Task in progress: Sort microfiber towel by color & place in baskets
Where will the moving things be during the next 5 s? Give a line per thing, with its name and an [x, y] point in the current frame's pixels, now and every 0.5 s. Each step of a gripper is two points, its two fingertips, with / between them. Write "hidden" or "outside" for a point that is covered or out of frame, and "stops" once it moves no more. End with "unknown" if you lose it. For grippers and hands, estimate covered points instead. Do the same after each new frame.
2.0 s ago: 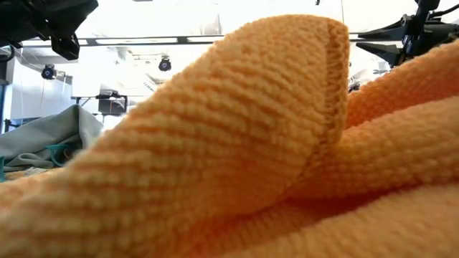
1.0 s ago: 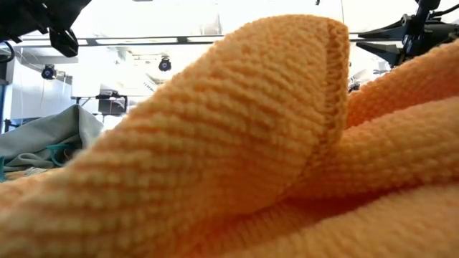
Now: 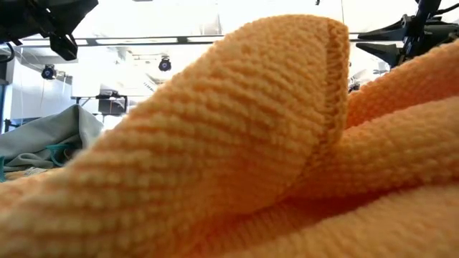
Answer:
robot's left gripper: outside outside outside outside outside outside [90, 31]/[91, 28] [70, 64]/[71, 62] [71, 98]/[72, 98] [74, 122]/[75, 123] [71, 126]/[71, 127]
robot's right gripper: [357, 40]/[356, 45] [357, 40]/[356, 45] [357, 35]/[356, 40] [369, 23]/[370, 27] [380, 21]/[381, 24] [390, 27]/[391, 29] stops

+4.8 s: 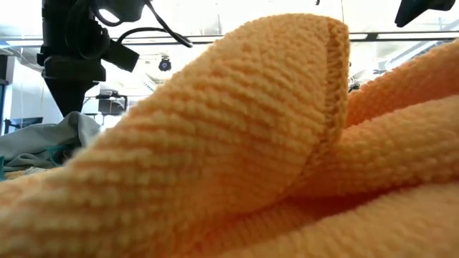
gray towel with teal trim: [53, 144] [53, 143] [53, 143] [53, 143] [53, 146] [52, 148] [52, 151] [52, 151] [54, 148] [69, 137] [115, 102]
robot's left gripper: [71, 126]/[71, 127] [73, 125]/[73, 128] [92, 85]/[92, 82] [78, 107]/[77, 108] [48, 137]/[45, 142] [67, 142]/[67, 148] [72, 143]/[74, 149] [73, 144]/[74, 147] [74, 146]/[74, 146] [92, 120]/[92, 120] [130, 60]/[130, 60]
robot's right gripper: [391, 27]/[392, 29] [392, 27]/[393, 29] [392, 27]/[393, 29] [392, 27]/[394, 29] [392, 27]/[394, 29] [392, 27]/[394, 29] [392, 28]/[394, 30] [397, 42]/[399, 43] stops

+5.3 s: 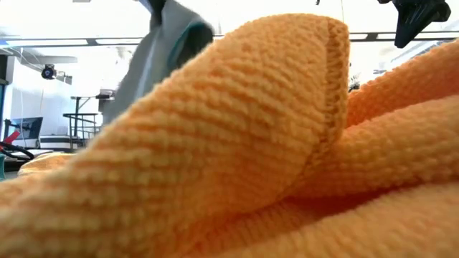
gray towel with teal trim: [156, 72] [176, 52] [160, 58] [145, 64] [122, 88] [109, 111] [118, 123] [122, 138] stops
robot's left gripper: [161, 23]/[161, 23] [181, 7]/[181, 7] [170, 30]/[170, 30] [153, 33]/[153, 33] [124, 48]/[124, 48] [116, 73]/[116, 74] [116, 69]/[122, 71] [119, 75]/[126, 74] [111, 62]/[119, 59] [110, 89]/[117, 88] [103, 127]/[108, 130]

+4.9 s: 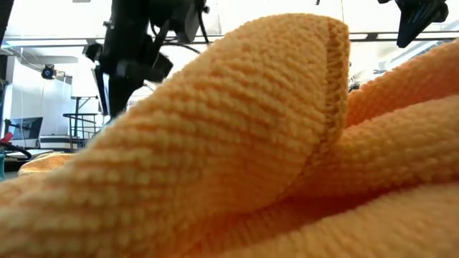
orange microfiber towel: [59, 168] [59, 168] [62, 167] [65, 165] [69, 164] [121, 123] [172, 82] hidden hidden hidden hidden
robot's left gripper: [107, 117]/[113, 120] [91, 153]/[96, 156] [96, 173]/[103, 175] [98, 175]/[105, 177] [110, 171]/[110, 171] [164, 116]/[164, 116] [194, 44]/[194, 44] [209, 55]/[209, 55] [229, 74]/[229, 74] [230, 78]/[231, 78] [229, 81]/[236, 78]

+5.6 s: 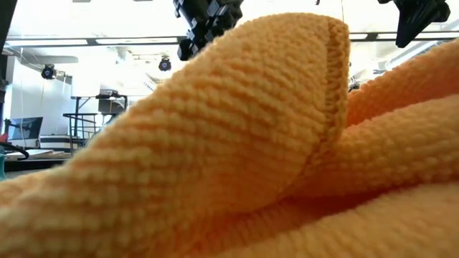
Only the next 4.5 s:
robot's left gripper: [231, 72]/[238, 65] [239, 88]/[247, 81] [242, 119]/[250, 115] [241, 132]/[249, 130] [235, 138]/[244, 137] [239, 137]/[249, 135] [238, 138]/[250, 135] [236, 172]/[249, 171] [257, 164]/[268, 162] [268, 153]/[269, 153]
robot's right gripper: [399, 43]/[400, 45] [400, 44]/[401, 46] [407, 57]/[408, 59] [415, 69]/[416, 69] [415, 69]/[416, 69] [415, 69]/[416, 69] [421, 67]/[422, 69] stops

